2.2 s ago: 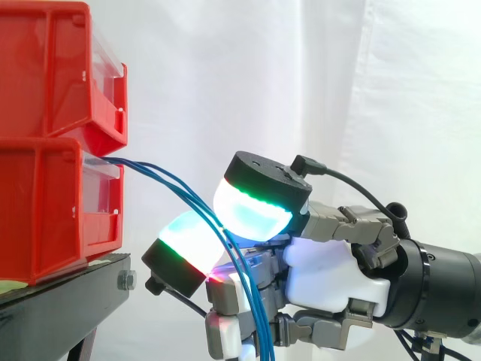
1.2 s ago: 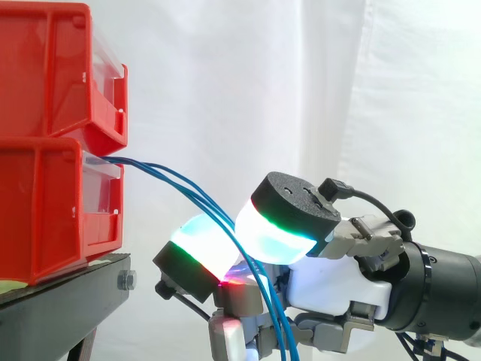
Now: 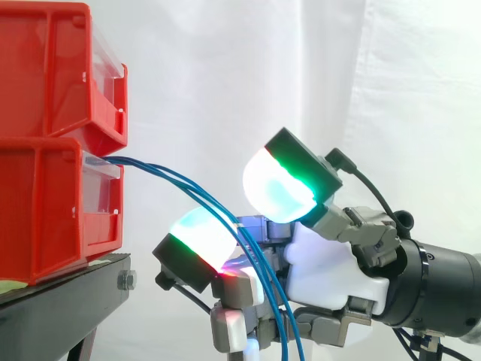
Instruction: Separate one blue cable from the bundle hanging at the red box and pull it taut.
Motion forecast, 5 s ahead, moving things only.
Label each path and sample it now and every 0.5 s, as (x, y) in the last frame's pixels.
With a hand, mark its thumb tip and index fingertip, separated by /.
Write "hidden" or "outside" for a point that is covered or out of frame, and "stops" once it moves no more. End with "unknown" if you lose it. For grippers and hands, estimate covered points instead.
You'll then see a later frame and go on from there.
blue cable with tape marker: (238, 226) (272, 187) (255, 211) (259, 221) (260, 214) (255, 218) (252, 221) (251, 223) (249, 224) (248, 221) (253, 220)
blue cable: (232, 222) (266, 187) (249, 212) (253, 223) (256, 215) (249, 221) (246, 224) (245, 226) (243, 226) (242, 223) (246, 222)
blue cable: (226, 225) (260, 186) (246, 215) (244, 226) (252, 216) (246, 222) (242, 227) (241, 229) (240, 229) (239, 226) (243, 224)
robot hand with glowing fingertips: (257, 206)/(221, 213) (259, 169)/(236, 169) (274, 226)/(241, 198) (284, 197)/(249, 219) (282, 218)/(254, 210) (291, 258)/(252, 219) (286, 259)/(252, 226) (275, 250)/(253, 229) (274, 248)/(251, 230) (283, 262)/(249, 226) (286, 262)/(253, 224)

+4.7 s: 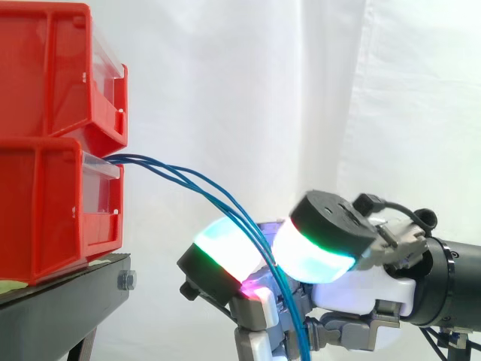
blue cable with tape marker: (248, 219) (256, 220) (263, 222) (262, 221) (265, 222) (262, 222) (258, 223) (255, 221) (255, 221) (254, 222) (245, 229)
blue cable: (241, 221) (249, 222) (256, 224) (254, 225) (252, 225) (246, 227) (238, 229) (201, 240) (186, 244) stops
blue cable: (238, 224) (246, 224) (253, 225) (251, 225) (159, 250) (140, 254) (145, 252) stops
robot hand with glowing fingertips: (287, 272)/(248, 223) (285, 256)/(256, 224) (282, 240)/(263, 225) (291, 254)/(263, 226) (297, 252)/(265, 227) (298, 247)/(266, 231) (298, 244)/(265, 236) (283, 218)/(260, 231) (271, 206)/(259, 230) (262, 205)/(257, 232) (260, 238)/(248, 238)

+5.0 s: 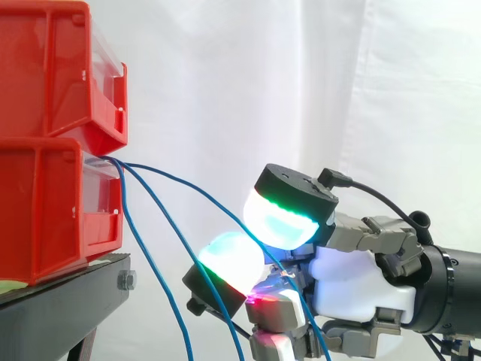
blue cable with tape marker: (245, 229) (243, 229) (248, 230) (276, 213) (289, 209) (282, 221) (263, 237) (247, 245) (230, 255) (253, 239) (271, 226)
blue cable: (146, 251) (146, 251) (145, 251) (145, 251) (144, 251) (144, 252) (143, 252) (142, 252) (138, 253) stops
robot hand with glowing fingertips: (260, 238)/(248, 238) (265, 247)/(248, 240) (268, 245)/(252, 238) (284, 221)/(270, 212) (293, 214)/(280, 205) (292, 229)/(278, 221) (280, 247)/(264, 241) (275, 266)/(261, 260) (293, 311)/(278, 306) (320, 289)/(305, 282) (343, 272)/(327, 264)

